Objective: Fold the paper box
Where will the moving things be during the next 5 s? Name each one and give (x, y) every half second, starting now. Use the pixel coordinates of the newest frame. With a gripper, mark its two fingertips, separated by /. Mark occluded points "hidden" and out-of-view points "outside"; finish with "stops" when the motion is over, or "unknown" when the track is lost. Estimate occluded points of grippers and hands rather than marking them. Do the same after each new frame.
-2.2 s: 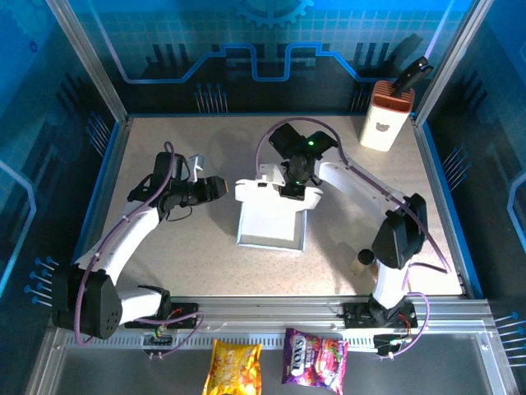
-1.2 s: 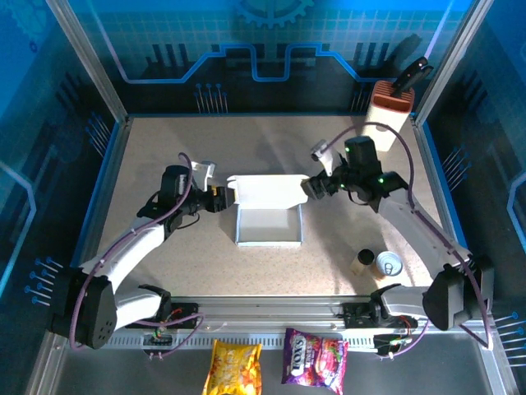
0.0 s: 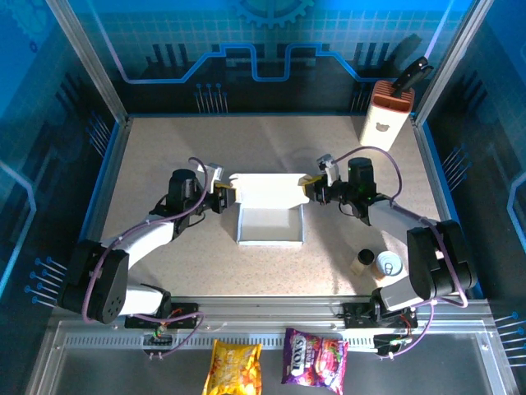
light blue paper box: (270, 208) (266, 207) (265, 206) (263, 203) (262, 202) (261, 199) (263, 206) (263, 209) stops
robot's left gripper: (231, 188)/(236, 191) (233, 188)/(237, 189) (222, 183)/(236, 187) (231, 179)/(238, 181) (226, 174)/(237, 178) (231, 171)/(240, 176) (220, 184)/(232, 190) (227, 174)/(236, 181) (231, 176)/(234, 178) (233, 180)/(234, 181) (231, 183)/(233, 185)
robot's right gripper: (303, 186)/(307, 183) (300, 187)/(303, 185) (301, 187)/(302, 185) (300, 187)/(301, 186) (300, 187)/(300, 186) (296, 184)/(296, 184) (299, 186)/(299, 186) stops

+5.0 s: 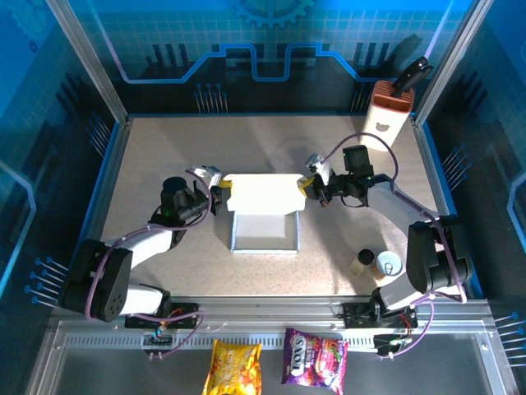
light blue paper box: (265, 212) (267, 213) (265, 212) (259, 207) (263, 197) (267, 186) (269, 183) (271, 188) (269, 191) stops
robot's left gripper: (231, 183)/(233, 185) (229, 186)/(233, 189) (231, 188)/(232, 188) (229, 182)/(229, 182) (235, 172)/(235, 172) (240, 160)/(241, 160) (243, 162)/(243, 162) (243, 168)/(244, 168) (242, 188)/(244, 188) (233, 206)/(242, 207) (225, 185)/(239, 184)
robot's right gripper: (301, 189)/(301, 189) (302, 188)/(302, 188) (301, 188)/(301, 188) (294, 188)/(295, 188) (299, 177)/(299, 177) (300, 166)/(300, 166) (302, 166)/(302, 166) (302, 171)/(302, 171) (301, 189)/(302, 189) (296, 199)/(297, 199) (295, 200)/(296, 200)

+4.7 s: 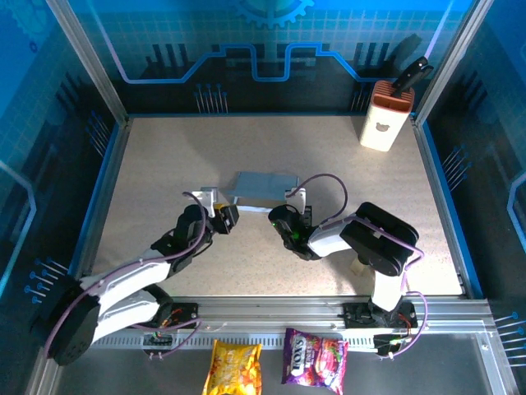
light blue paper box: (265, 193) (266, 191) (268, 190) (269, 190) (269, 191) (267, 192) (266, 192) (262, 208) (261, 225) stops
robot's left gripper: (224, 206)/(235, 206) (235, 179)/(247, 178) (244, 198)/(256, 196) (247, 202)/(258, 201) (243, 200)/(254, 198) (232, 189)/(246, 187) (236, 196)/(240, 196) (231, 224)/(236, 223) (225, 234)/(239, 232) (241, 199)/(253, 201) (246, 199)/(252, 202)
robot's right gripper: (296, 199)/(296, 199) (294, 200)/(295, 200) (293, 208)/(302, 208) (292, 193)/(303, 191) (289, 192)/(303, 190) (292, 198)/(304, 197) (293, 198)/(296, 198) (290, 209)/(293, 208) (290, 221)/(295, 219) stops

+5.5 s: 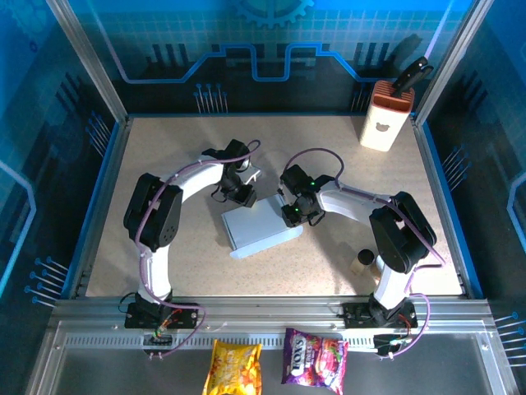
light blue paper box: (261, 225) (261, 224) (261, 224) (261, 224) (259, 223) (259, 223) (259, 225) (259, 225) (259, 224) (259, 220) (258, 214)
robot's right gripper: (289, 222)/(296, 219) (282, 222)/(291, 216) (274, 247)/(274, 228) (273, 248)/(268, 223) (269, 241)/(262, 218) (268, 249)/(261, 229) (268, 251)/(265, 241) (269, 253)/(264, 239) (269, 255)/(263, 235) (266, 243)/(260, 221) (259, 225)/(256, 212)

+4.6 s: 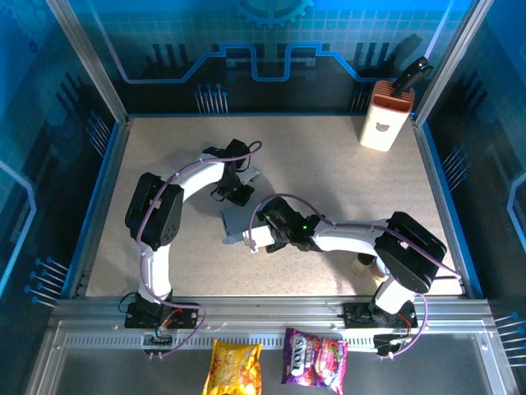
light blue paper box: (259, 219) (258, 213) (263, 210) (270, 214) (271, 218) (270, 219) (269, 220) (266, 221) (263, 223) (259, 225) (253, 227)
robot's left gripper: (243, 204)/(243, 204) (242, 204)/(243, 204) (239, 189)/(241, 190) (221, 180)/(228, 184) (227, 207)/(235, 226) (234, 207)/(239, 228) (238, 214)/(240, 225) (237, 218)/(239, 226) (236, 218)/(238, 226) (239, 204)/(243, 224) (243, 216)/(245, 234)
robot's right gripper: (265, 240)/(260, 219) (258, 221)/(255, 210) (265, 215)/(263, 208) (272, 220)/(271, 212) (271, 221)/(270, 213) (271, 222)/(269, 213) (268, 222)/(267, 213) (285, 219)/(284, 204) (297, 215)/(295, 205) (286, 221)/(285, 213) (281, 221)/(280, 213)

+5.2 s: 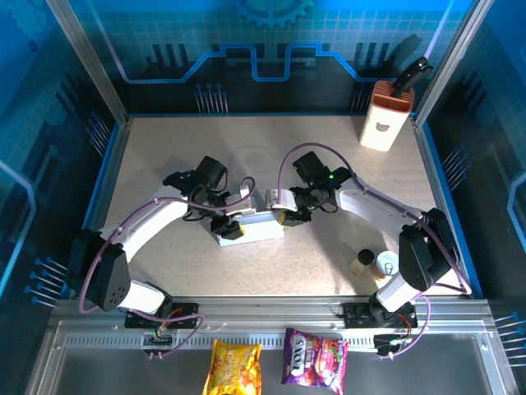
robot's left gripper: (243, 218)/(244, 233) (242, 219)/(243, 229) (242, 220)/(243, 229) (242, 220)/(243, 229) (242, 219)/(243, 229) (242, 219)/(243, 229) (242, 220)/(242, 229) (242, 219)/(242, 229) (242, 218)/(243, 230) (234, 198)/(241, 213) (218, 207)/(233, 218)
robot's right gripper: (281, 221)/(280, 213) (281, 223)/(281, 208) (288, 205)/(296, 194) (285, 213)/(292, 206) (284, 212)/(286, 211) (284, 213)/(285, 213) (282, 215)/(285, 214) (282, 213)/(283, 213) stops

